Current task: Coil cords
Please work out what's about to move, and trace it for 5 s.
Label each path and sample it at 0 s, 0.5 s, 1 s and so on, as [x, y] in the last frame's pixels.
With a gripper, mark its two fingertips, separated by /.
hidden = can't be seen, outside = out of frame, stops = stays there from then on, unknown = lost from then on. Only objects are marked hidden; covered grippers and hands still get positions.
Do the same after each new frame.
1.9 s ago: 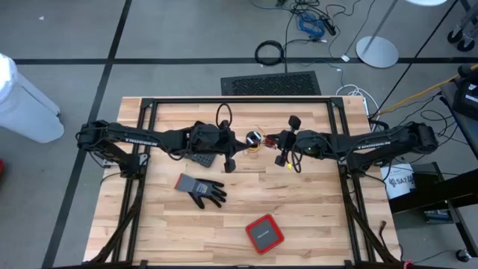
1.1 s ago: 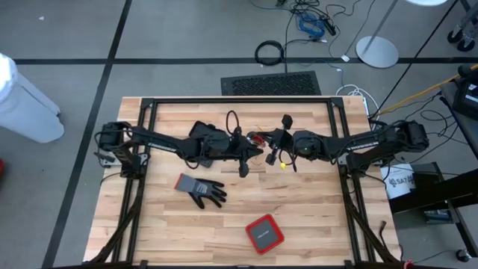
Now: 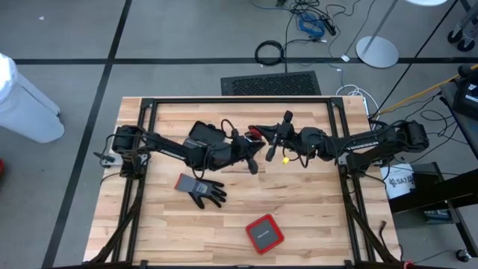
spool of red wire: [255, 135] [256, 137] [261, 138] [264, 139] [264, 139] [264, 139] [264, 141] [265, 148] [267, 150] [265, 150] [258, 144]
robot's left gripper: [265, 142]/[265, 142] [260, 138]/[261, 140] [262, 140]/[264, 145] [266, 146]/[267, 152] [270, 156]/[271, 161] [271, 156]/[273, 161] [271, 156]/[271, 157] [261, 149]/[261, 149] [241, 146]/[241, 146] [243, 143]/[243, 143] [246, 146]/[246, 146]
robot's right gripper: [256, 127]/[256, 127] [257, 130]/[257, 130] [264, 129]/[264, 129] [266, 129]/[266, 129] [266, 130]/[266, 130] [265, 130]/[265, 130] [265, 131]/[265, 131] [264, 139]/[264, 139] [266, 141]/[266, 141] [264, 145]/[264, 145] [256, 139]/[256, 139]

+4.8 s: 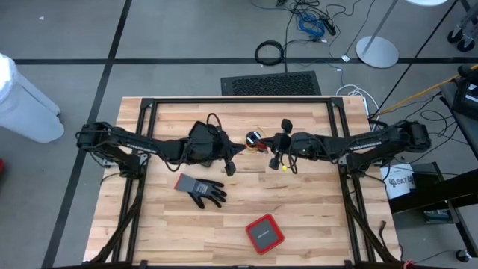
spool of red wire: [261, 146] [253, 141] [250, 138] [250, 139] [250, 141] [253, 142] [256, 143] [258, 145] [260, 150] [262, 152] [264, 152]
robot's left gripper: [246, 146]/[246, 146] [253, 149]/[253, 149] [257, 145]/[257, 145] [256, 145]/[257, 148] [255, 144]/[258, 149] [255, 146]/[258, 151] [255, 148]/[256, 151] [254, 150]/[255, 152] [253, 148]/[253, 148] [254, 151]/[254, 151] [253, 153]/[254, 155]
robot's right gripper: [260, 140]/[260, 140] [252, 137]/[252, 137] [251, 131]/[251, 131] [250, 131]/[250, 131] [250, 135]/[250, 135] [256, 132]/[256, 132] [258, 133]/[258, 133] [258, 136]/[258, 136] [259, 146]/[259, 146] [263, 143]/[263, 143] [263, 149]/[263, 149]

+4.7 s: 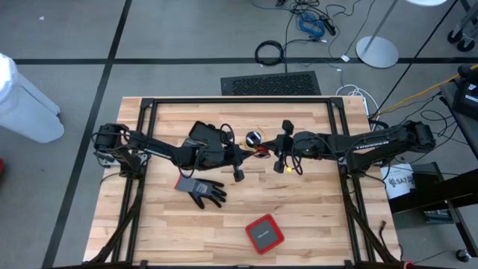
spool of red wire: [262, 152] [265, 153] [268, 154] hidden hidden [273, 159] stops
robot's left gripper: [254, 153]/[254, 153] [253, 153]/[254, 156] [251, 154]/[252, 158] [240, 160]/[241, 163] [243, 173]/[243, 177] [243, 179]/[244, 183] stops
robot's right gripper: [262, 144]/[262, 144] [263, 151]/[263, 151] [263, 152]/[263, 152] [267, 151]/[267, 151] [268, 161]/[268, 158] [267, 170]/[267, 164] [258, 155]/[259, 149] [254, 146]/[255, 140] [248, 141]/[249, 136] [251, 139]/[251, 136] [255, 134]/[255, 133]

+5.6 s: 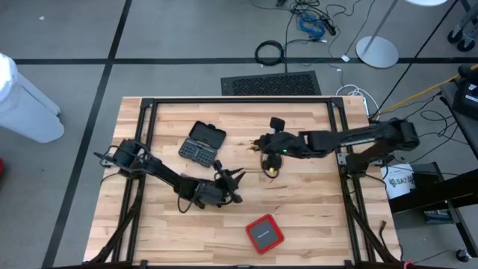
spool of yellow wire: [258, 146] [258, 151] [259, 156] [260, 159] [259, 155] [258, 150] [261, 149] [262, 148] [256, 145] [251, 143] [248, 142]
robot's left gripper: [243, 168]/[245, 172] [244, 168]/[247, 171] [250, 161]/[255, 168] [254, 163]/[254, 164] [261, 176]/[261, 177] [250, 171]/[251, 171] [242, 161]/[242, 161] [250, 182]/[250, 184] [254, 167]/[257, 180] [262, 155]/[267, 167] [266, 153]/[270, 164]
robot's right gripper: [255, 142]/[255, 142] [258, 146]/[258, 146] [257, 150]/[257, 150] [258, 152]/[258, 152] [256, 147]/[256, 147] [260, 144]/[260, 144] [271, 144]/[271, 144] [271, 138]/[271, 138] [264, 135]/[264, 135] [260, 137]/[260, 137] [255, 139]/[255, 139]

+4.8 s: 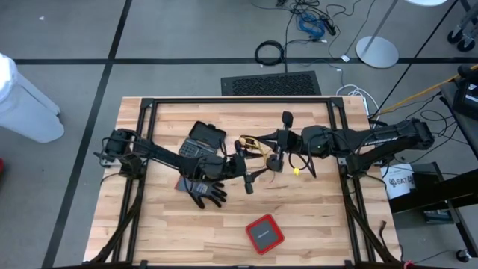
spool of yellow wire: [247, 142] [250, 142] [254, 141] [256, 145] [258, 153] [260, 162] [261, 163] [259, 154] [258, 147] stops
robot's left gripper: [266, 155]/[270, 167] [267, 167]/[267, 168] [252, 166]/[252, 166] [245, 169]/[245, 171] [253, 165]/[255, 176] [258, 157]/[259, 164] [259, 161]/[260, 162] [254, 144]/[254, 144] stops
robot's right gripper: [257, 138]/[257, 138] [257, 138]/[257, 138] [259, 138]/[259, 138] [267, 141]/[267, 141] [273, 156]/[273, 156] [268, 162]/[268, 162] [266, 162]/[266, 162] [269, 150]/[270, 145] [262, 160]/[262, 155] [254, 166]/[254, 161] [262, 168]/[262, 163]

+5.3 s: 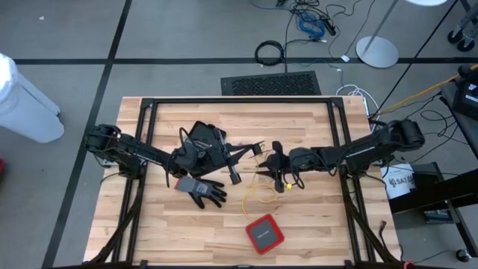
robot's right gripper: [257, 172]/[257, 167] [254, 165]/[254, 165] [246, 165]/[246, 165] [254, 169]/[254, 169] [260, 162]/[260, 162] [261, 171]/[261, 171] [254, 180]/[254, 180] [251, 180]/[251, 180] [269, 160]/[269, 160] [269, 149]/[269, 149] [252, 153]/[252, 153]

